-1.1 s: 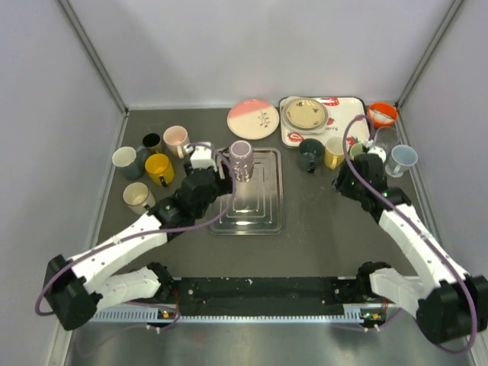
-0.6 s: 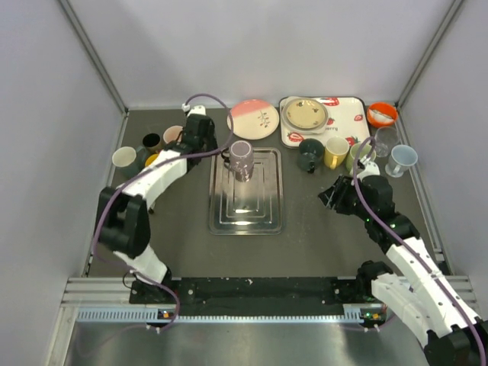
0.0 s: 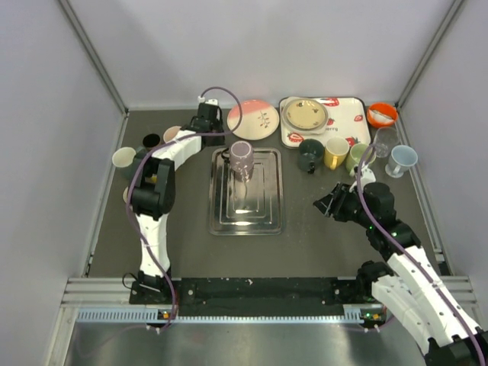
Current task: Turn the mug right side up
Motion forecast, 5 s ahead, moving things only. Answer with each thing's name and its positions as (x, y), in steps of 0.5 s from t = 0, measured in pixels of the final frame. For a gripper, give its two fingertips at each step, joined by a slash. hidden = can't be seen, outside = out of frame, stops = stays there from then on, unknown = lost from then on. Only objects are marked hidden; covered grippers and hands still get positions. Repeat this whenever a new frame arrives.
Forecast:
mauve mug with dark handle: (241, 159) (244, 162) (247, 164) (247, 164) (250, 166) (252, 166) (255, 166) (256, 165) stops
robot's left gripper: (214, 142)/(222, 141) (220, 161)/(226, 160) (229, 166)/(234, 166) (213, 157)/(220, 157) (232, 161)/(235, 161) (227, 171)/(236, 172) (236, 170)/(257, 178) (241, 163)/(257, 171) (243, 167)/(254, 172) (245, 173)/(249, 174) (243, 179)/(245, 180)

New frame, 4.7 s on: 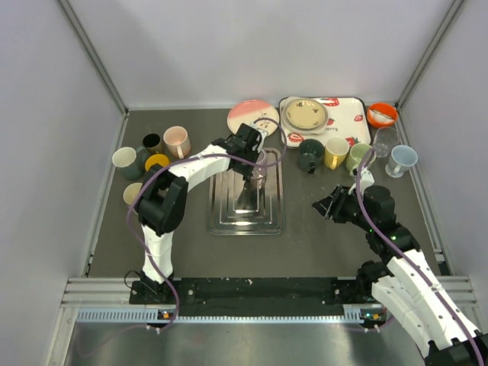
mauve mug with dark handle: (256, 162) (260, 162) (264, 162) (271, 165) (272, 163) (270, 159) (272, 160) (297, 163) (320, 179) (325, 187) (325, 187)
robot's left gripper: (247, 173)/(248, 173) (245, 173)/(248, 173) (259, 180)/(261, 180) (269, 181)/(269, 181) (270, 184)/(271, 184) (268, 180)/(269, 180) (269, 186)/(270, 186) (258, 189)/(262, 190) (218, 189)/(229, 187) (211, 203)/(224, 198) (206, 204)/(224, 199)
robot's right gripper: (313, 204)/(321, 205) (306, 202)/(315, 203) (291, 195)/(296, 196) (278, 196)/(281, 196) (268, 189)/(269, 189) (267, 186)/(267, 186) (270, 187)/(271, 186) (290, 187)/(291, 187) (324, 199)/(326, 199) (324, 207)/(326, 207) (310, 198)/(332, 200)

